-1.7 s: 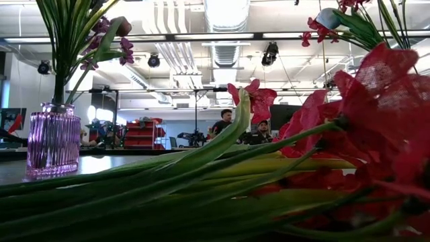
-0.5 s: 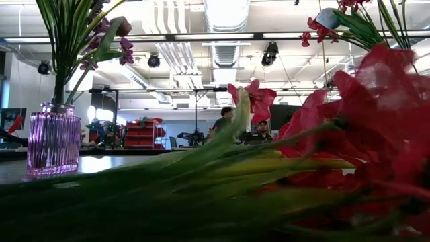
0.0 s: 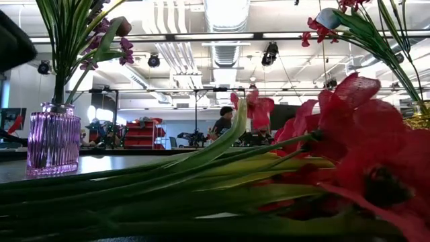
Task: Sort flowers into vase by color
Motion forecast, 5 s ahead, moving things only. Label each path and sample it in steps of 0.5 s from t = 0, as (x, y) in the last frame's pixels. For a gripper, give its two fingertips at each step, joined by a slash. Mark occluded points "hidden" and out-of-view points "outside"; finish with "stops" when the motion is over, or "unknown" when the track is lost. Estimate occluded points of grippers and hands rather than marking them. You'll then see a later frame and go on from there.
large red flower bouquet: (242, 175) (235, 170) hidden hidden hidden hidden hidden hidden hidden hidden hidden

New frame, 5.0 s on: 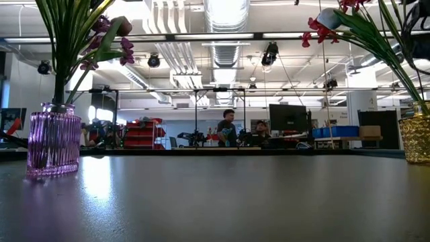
large red flower bouquet: hidden hidden hidden (414, 41) (413, 40) (410, 37) (406, 37) (401, 37) stops
red flower bunch with blue tulip: (371, 46) (371, 46) (371, 46) (371, 45) (375, 44) (380, 42) stops
right gripper: outside outside outside (385, 6)/(396, 11) (395, 22)/(404, 26) (406, 36)/(414, 40) (408, 43)/(418, 46) (410, 50)/(423, 51) (412, 55)/(426, 56) outside outside

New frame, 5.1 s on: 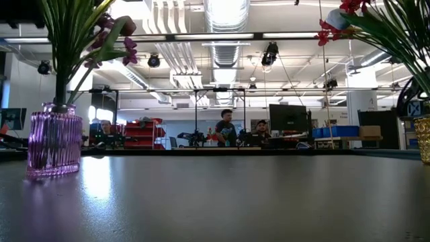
large red flower bouquet: (399, 38) (399, 38) (399, 38) (399, 38) (399, 38) (399, 38) (397, 39) (392, 43) (385, 48) (384, 51) (383, 54)
gold glass vase: (426, 136) (426, 136) (426, 136) (426, 136) (426, 136) (426, 136) (426, 136) (425, 136) (422, 135) (419, 136) (417, 136)
red flower bunch with blue tulip: (382, 44) (382, 44) (382, 44) (382, 44) (382, 44) (382, 44) (381, 45) (383, 47) (384, 52) (382, 53) (379, 54)
left gripper: (84, 17)/(67, 13) (95, 37)/(82, 34) (101, 45)/(87, 43) (106, 52)/(93, 52) (111, 61)/(98, 62) (114, 73)/(101, 74) (114, 79)/(102, 80) (115, 82)/(102, 84) stops
right gripper: outside outside outside outside outside outside outside (407, 35)/(417, 40) (387, 40)/(397, 47) (378, 37)/(388, 44) (365, 39)/(376, 45)

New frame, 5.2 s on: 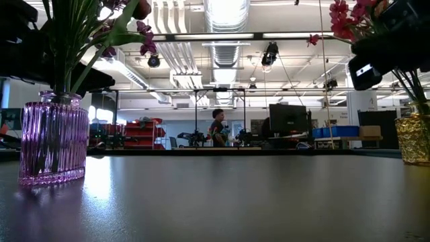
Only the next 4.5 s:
right gripper: (353, 47)/(366, 51) (356, 69)/(368, 71) (357, 65)/(369, 67) (361, 54)/(372, 58) stops

